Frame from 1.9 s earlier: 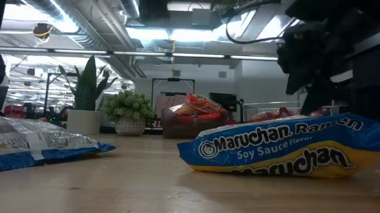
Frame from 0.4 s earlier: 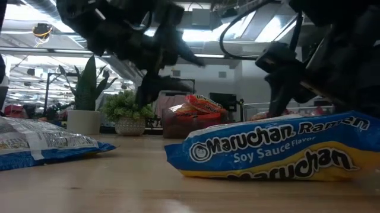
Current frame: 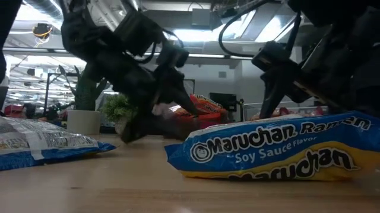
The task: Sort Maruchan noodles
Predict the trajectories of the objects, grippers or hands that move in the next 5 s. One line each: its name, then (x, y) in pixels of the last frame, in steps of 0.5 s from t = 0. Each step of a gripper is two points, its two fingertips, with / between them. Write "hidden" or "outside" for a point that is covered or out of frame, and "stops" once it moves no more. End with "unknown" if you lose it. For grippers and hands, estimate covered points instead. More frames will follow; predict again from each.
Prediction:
blue soy sauce ramen packet: (277, 147) (277, 147) (277, 147) (279, 147) (279, 147) (279, 147) (279, 147) (281, 148) (282, 148) (285, 148) (289, 151)
red ramen packet: hidden hidden hidden hidden hidden (245, 134) (226, 134) (211, 134) (211, 134) (215, 135) (214, 123)
robot's left gripper: (185, 140)/(199, 119) (195, 147)/(210, 122) (191, 145)/(206, 119) outside (185, 24)/outside (147, 78)/(160, 55) (167, 114)/(189, 89) (161, 146)/(187, 123) (176, 154)/(204, 126) (185, 150)/(209, 123) (188, 145)/(210, 118)
robot's right gripper: (257, 130)/(294, 156) (247, 127)/(280, 152) (243, 130)/(275, 154) (239, 126)/(269, 151) (238, 125)/(267, 150) (232, 121)/(260, 147) (226, 111)/(253, 141) (215, 124)/(243, 153) (214, 123)/(241, 152) (218, 127)/(236, 148) (221, 127)/(228, 136)

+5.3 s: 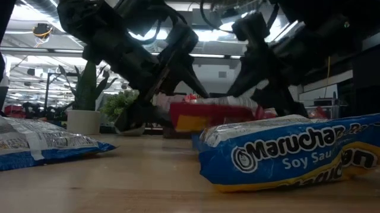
red ramen packet: (213, 114) (202, 95) (191, 77) (182, 62) (183, 57) (193, 61) (221, 102) (221, 134) stops
robot's left gripper: (192, 131)/(213, 102) (195, 111)/(213, 83) (203, 84)/(217, 56) (202, 83)/(213, 61) (202, 82)/(212, 63) (205, 77)/(215, 58) (216, 68)/(223, 51) (204, 82)/(211, 73) (180, 105)/(193, 88) (188, 134)/(206, 114) (197, 149)/(216, 126)
robot's right gripper: (218, 101)/(224, 111) (210, 87)/(214, 94) (199, 67)/(203, 78) (200, 66)/(205, 78) (200, 64)/(207, 82) (207, 53)/(220, 82) (237, 15)/(246, 42) (258, 25)/(266, 49) (249, 89)/(265, 112) (250, 105)/(274, 127) (232, 125)/(257, 148)

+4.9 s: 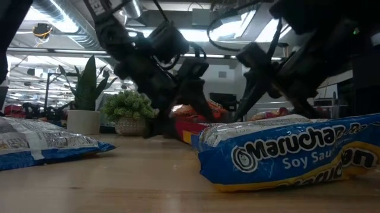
red ramen packet: (220, 134) (215, 133) (214, 130) (218, 115) (242, 68) (241, 50) (243, 61) (262, 71) (279, 82) (280, 87) (283, 91)
robot's left gripper: (193, 146)/(212, 125) (204, 147)/(221, 123) (210, 140)/(219, 125) (214, 126)/(222, 112) (230, 76)/(235, 63) (229, 46)/(235, 39) (235, 59)/(242, 57) (258, 62)/(263, 65) (274, 74)/(278, 81) (275, 79)/(279, 87) (278, 77)/(284, 88)
robot's right gripper: (235, 119)/(260, 142) (227, 126)/(251, 149) (225, 124)/(247, 146) (243, 95)/(263, 118) (280, 51)/(294, 76) outside/(324, 31) outside/(321, 10) outside/(322, 22) (320, 0)/(321, 27) stops

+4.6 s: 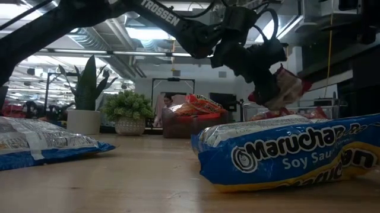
red ramen packet: (280, 88) (284, 91) (288, 100) (289, 102) (289, 102) (289, 102) (287, 107) (287, 108) (287, 108) (291, 108) (297, 109)
robot's left gripper: (277, 79)/(280, 87) (278, 77)/(285, 88) (280, 90)/(286, 101) (280, 90)/(286, 101) (272, 89)/(279, 101) (267, 90)/(274, 102) (264, 93)/(270, 105) (256, 86)/(262, 98) (237, 49)/(245, 52) (216, 16)/(223, 11) (206, 22)/(213, 18)
robot's right gripper: (320, 1)/(322, 27) (320, 1)/(322, 27) (309, 38)/(315, 57) (301, 77)/(313, 84) (310, 89)/(330, 94) (289, 70)/(302, 77) (295, 89)/(308, 91) (308, 91)/(323, 92) (276, 58)/(287, 66) (278, 96)/(290, 95) (294, 93)/(309, 89)

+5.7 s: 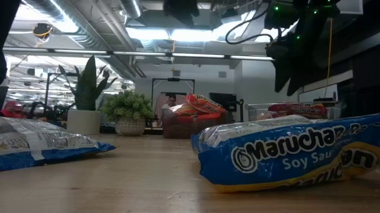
blue soy sauce ramen packet: (292, 152) (292, 152) (292, 152) (277, 147) (263, 140) (255, 122) (239, 85) (304, 162) (304, 162) (304, 162) (286, 159)
robot's left gripper: (193, 27)/(198, 15) outside (144, 17)/outside (138, 40)/(148, 9) (143, 39)/(155, 10) (142, 39)/(155, 9) (152, 19)/outside (152, 9)/outside (192, 68)/(186, 49) (197, 103)/(214, 60) (193, 109)/(211, 73)
robot's right gripper: (278, 91)/(289, 94) (278, 56)/(277, 73) (321, 78)/(287, 97) outside/(291, 85) (304, 175)/(269, 135) (274, 127)/(273, 126) (253, 34)/(253, 34) outside (317, 12)/(309, 17) outside/(318, 47) outside/(287, 111)

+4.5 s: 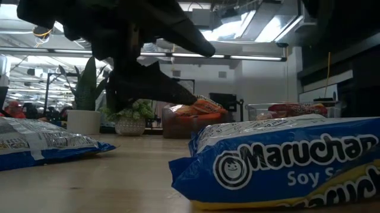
blue soy sauce ramen packet: (304, 162) (286, 159) (269, 144) (280, 131) (313, 91) (276, 22) (231, 0) (207, 0) (191, 0) stops
robot's left gripper: (197, 103)/(214, 60) (193, 109)/(211, 73) (182, 153)/(201, 127) (191, 136)/(210, 96) outside outside outside (180, 3)/outside outside (190, 5)/outside (194, 13)/(190, 6)
robot's right gripper: outside/(318, 47) outside/(287, 111) (312, 177)/(259, 128) (296, 148)/(293, 146) outside outside outside outside outside outside outside

